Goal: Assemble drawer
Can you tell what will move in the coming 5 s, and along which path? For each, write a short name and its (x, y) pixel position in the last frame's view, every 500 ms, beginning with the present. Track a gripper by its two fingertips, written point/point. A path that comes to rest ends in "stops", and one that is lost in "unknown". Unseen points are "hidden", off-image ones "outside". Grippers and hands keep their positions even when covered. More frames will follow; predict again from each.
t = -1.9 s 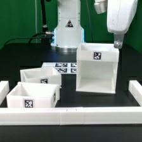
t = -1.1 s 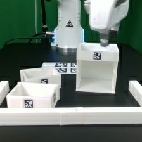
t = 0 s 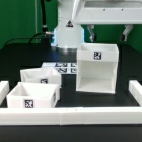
white drawer housing: (97, 68) (97, 68) (97, 68) (97, 68) (96, 68) (96, 68) (101, 77) (104, 80) (104, 77) (105, 76) (111, 76)
gripper: (96, 41)/(120, 41) (99, 45)/(122, 46) (104, 50)/(126, 51) (111, 53)/(119, 54) (114, 53)/(115, 53) (114, 53)/(115, 53) (120, 60)/(121, 60) (126, 64)/(128, 64) (127, 63)/(128, 63) (124, 64)/(125, 64) (128, 64)/(129, 65)

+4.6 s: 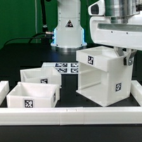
white drawer housing: (105, 75) (112, 76) (120, 77) (119, 79) (123, 79) (122, 81) (121, 82) stops
gripper: (125, 64)/(126, 64) (129, 65)/(130, 66) (140, 69)/(141, 70) (140, 70)/(141, 71) outside (140, 66)/outside (120, 47)/(139, 47) (113, 50)/(136, 51) (105, 52)/(132, 50) (70, 54)/(98, 50) (64, 56)/(93, 53)

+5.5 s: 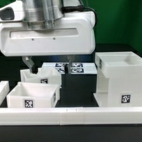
white drawer tray with knob: (33, 97) (33, 97) (33, 97) (33, 97) (33, 97) (30, 98) (27, 97) (30, 88) (36, 87) (45, 89) (53, 87)
gripper: (36, 73)/(64, 72) (40, 77)/(67, 78) (38, 84)/(64, 85) (37, 91)/(63, 92) (38, 98)/(62, 99) (42, 98)/(57, 99) (49, 99)/(50, 99) (51, 88)/(53, 88) (51, 82)/(52, 82) (59, 84)/(60, 84) (55, 84)/(55, 83)

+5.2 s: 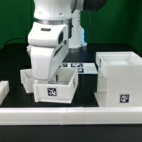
white drawer tray with knob: (55, 85) (69, 84) (73, 87) (78, 91) (80, 93) (80, 94) (79, 95) (76, 94) (73, 93) (76, 93) (82, 95)
gripper: (53, 81)/(54, 80) (57, 82)/(57, 82) (60, 85)/(60, 84) (69, 89)/(68, 88) (68, 89)/(67, 88) (67, 89)/(66, 89) (66, 89)/(66, 89) (56, 89)/(56, 88) (61, 89)/(61, 88) (64, 91)/(64, 91) (70, 92)/(70, 92)

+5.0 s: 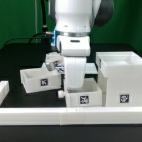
white drawer housing: (121, 81) (121, 81) (123, 82) stops
white drawer tray with knob: (82, 95) (83, 95) (88, 96) (89, 96) (89, 96) (89, 96) (89, 97) (89, 97) (90, 97) (92, 97) (95, 97)
gripper: (70, 92)/(70, 92) (71, 92)/(71, 92) (75, 93)/(75, 93) (77, 93)/(77, 93) (79, 93)/(79, 93) (76, 93)/(76, 93) (77, 93)/(77, 93) (77, 93)/(77, 92) (78, 93)/(78, 92) (78, 93)/(78, 92) (81, 93)/(81, 92)

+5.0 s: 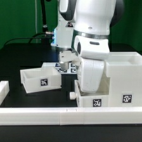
white drawer tray with knob: (95, 97) (95, 98) (95, 98) (95, 98) (95, 98) (95, 98) (95, 98) (98, 97) (104, 97) (111, 97) (119, 98)
gripper: (81, 93)/(81, 92) (82, 91)/(80, 84) (77, 79)/(74, 69) (63, 85)/(60, 74) (61, 93)/(57, 81) (52, 99)/(50, 86) (71, 99)/(67, 86) (69, 100)/(67, 87) (85, 100)/(83, 86) (85, 102)/(83, 88) (97, 101)/(93, 87)

